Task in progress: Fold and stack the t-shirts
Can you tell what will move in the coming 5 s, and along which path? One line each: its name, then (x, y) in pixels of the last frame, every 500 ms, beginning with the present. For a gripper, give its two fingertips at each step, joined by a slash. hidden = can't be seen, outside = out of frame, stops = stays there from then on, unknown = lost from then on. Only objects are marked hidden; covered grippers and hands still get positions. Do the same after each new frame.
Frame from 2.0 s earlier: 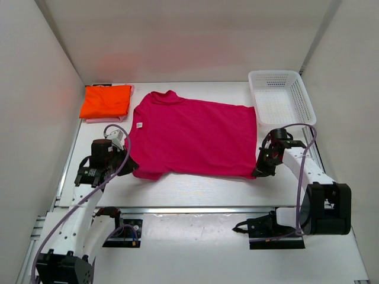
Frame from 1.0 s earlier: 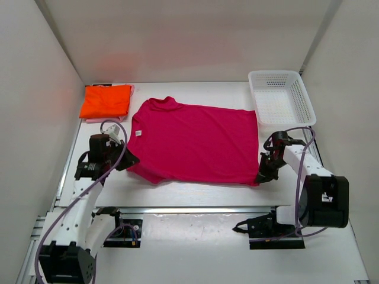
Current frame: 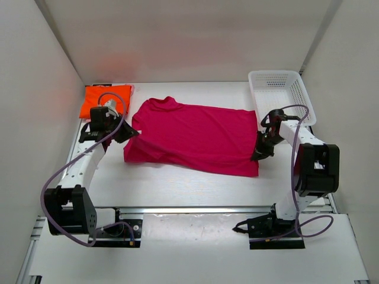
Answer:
magenta t-shirt: (192, 136) (192, 135) (192, 135) (192, 135) (192, 135) (192, 135) (192, 135) (192, 135) (191, 136) (187, 142) (187, 149)
robot's left gripper: (137, 133)/(137, 133) (138, 128)/(138, 128) (136, 128)/(142, 124) (133, 133)/(142, 128) (138, 153)/(149, 150) (136, 161)/(148, 159) (136, 163)/(136, 163) (130, 155)/(141, 152) (137, 159)/(137, 159) (130, 170)/(130, 170) (129, 170)/(129, 170)
robot's right gripper: (251, 160)/(251, 160) (252, 154)/(252, 154) (250, 151)/(253, 153) (250, 150)/(255, 152) (239, 161)/(244, 161) (233, 160)/(238, 161) (234, 158)/(238, 159) (233, 159)/(238, 159) (233, 159)/(238, 159) (230, 166)/(235, 166) (237, 168)/(241, 168)

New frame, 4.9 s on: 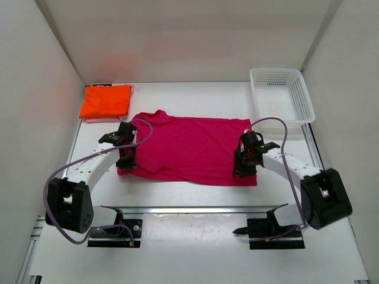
robot's left gripper: (129, 170)/(129, 170) (123, 172)/(137, 173) (121, 169)/(137, 169) (123, 168)/(138, 168) (123, 168)/(138, 167) (124, 168)/(140, 167) (128, 164)/(143, 162) (135, 165)/(142, 164) (139, 149)/(139, 149) (140, 145)/(140, 145) (133, 146)/(147, 144)
robot's right gripper: (234, 175)/(239, 175) (249, 165)/(252, 165) (250, 172)/(254, 172) (250, 168)/(253, 169) (250, 168)/(250, 168) (254, 157)/(254, 157) (253, 158)/(253, 158) (253, 160)/(253, 160) (253, 161)/(253, 161) (255, 160)/(255, 160) (254, 154)/(259, 156)

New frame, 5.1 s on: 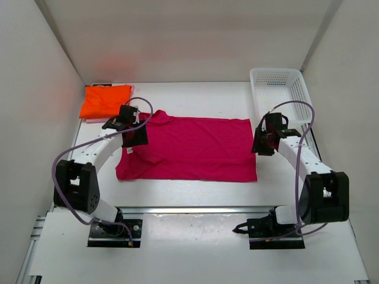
magenta t-shirt: (187, 147) (187, 147) (187, 148) (184, 156) (184, 162) stops
robot's left gripper: (132, 145)/(146, 143) (138, 155)/(152, 153) (140, 162)/(153, 161) (136, 171)/(149, 171) (130, 171)/(145, 170) (133, 133)/(134, 133) (134, 130)/(140, 128) (133, 134)/(139, 132) (139, 134)/(139, 134) (142, 131)/(142, 131) (144, 133)/(144, 133)
robot's right gripper: (253, 151)/(258, 152) (233, 157)/(237, 158) (232, 161)/(236, 161) (230, 167)/(234, 167) (235, 175)/(239, 176) (232, 150)/(236, 151) (228, 148)/(233, 149) (228, 145)/(232, 146) (227, 143)/(233, 145) (237, 131)/(245, 135) (243, 127)/(251, 131)

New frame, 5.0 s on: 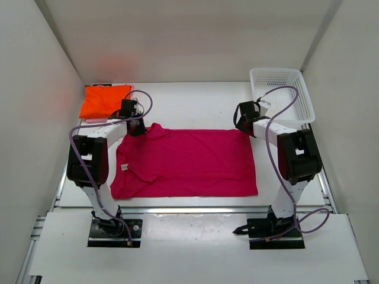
magenta t-shirt: (184, 162) (184, 162) (184, 162) (184, 163) (184, 168) (184, 170) stops
robot's left gripper: (144, 133)/(144, 133) (144, 133)/(144, 133) (142, 131)/(142, 131) (134, 130)/(134, 130) (127, 145)/(127, 145) (130, 154)/(130, 154) (127, 164)/(127, 164) (127, 166)/(127, 166) (123, 166)/(130, 164) (131, 165)/(138, 163) (140, 172)/(145, 171)
robot's right gripper: (243, 127)/(251, 131) (247, 132)/(247, 132) (247, 128)/(247, 128) (248, 131)/(248, 131) (253, 142)/(253, 142) (251, 154)/(251, 154) (250, 159)/(250, 159) (251, 162)/(251, 162) (250, 167)/(251, 167) (247, 162)/(247, 162) (238, 157)/(238, 157)

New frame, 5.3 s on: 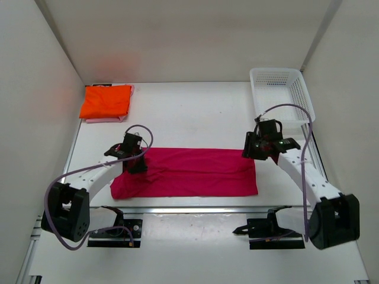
magenta t-shirt: (184, 172) (191, 167) (197, 163) (198, 156) (190, 149) (186, 147) stops
robot's left gripper: (141, 171)/(146, 170) (138, 174)/(145, 172) (151, 157)/(157, 156) (191, 115)/(195, 114) (185, 109)/(189, 107) (185, 98)/(190, 95) (164, 138)/(172, 135) (145, 171)/(153, 168) (151, 185)/(160, 184) (153, 197)/(164, 196) (157, 196)/(167, 193)
robot's right gripper: (244, 155)/(250, 156) (239, 154)/(240, 154) (239, 162)/(241, 162) (221, 184)/(222, 184) (195, 187)/(196, 187) (194, 180)/(195, 180) (205, 179)/(205, 179) (197, 190)/(197, 190) (193, 189)/(193, 189) (209, 192)/(214, 192) (207, 199)/(213, 199)

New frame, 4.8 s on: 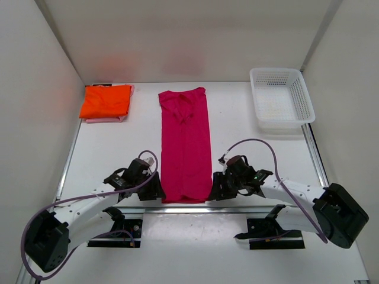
magenta t-shirt: (185, 147) (185, 147) (185, 147) (185, 147) (185, 147) (185, 150) (184, 139) (184, 134) (184, 131) stops
robot's left gripper: (155, 198)/(166, 196) (161, 194)/(165, 193) (159, 197)/(168, 195) (163, 200)/(169, 199) (163, 201)/(163, 201) (165, 201)/(165, 201) (169, 165)/(169, 165) (163, 147)/(163, 147) (163, 136)/(163, 136) (159, 130)/(164, 125) (154, 150)/(163, 145)
robot's right gripper: (209, 199)/(215, 199) (206, 198)/(210, 198) (207, 198)/(209, 198) (207, 198)/(208, 198) (210, 200)/(210, 200) (211, 201)/(211, 201) (208, 169)/(208, 169) (206, 144)/(206, 144) (205, 135)/(205, 135) (206, 127)/(209, 128) (210, 155)/(217, 156)

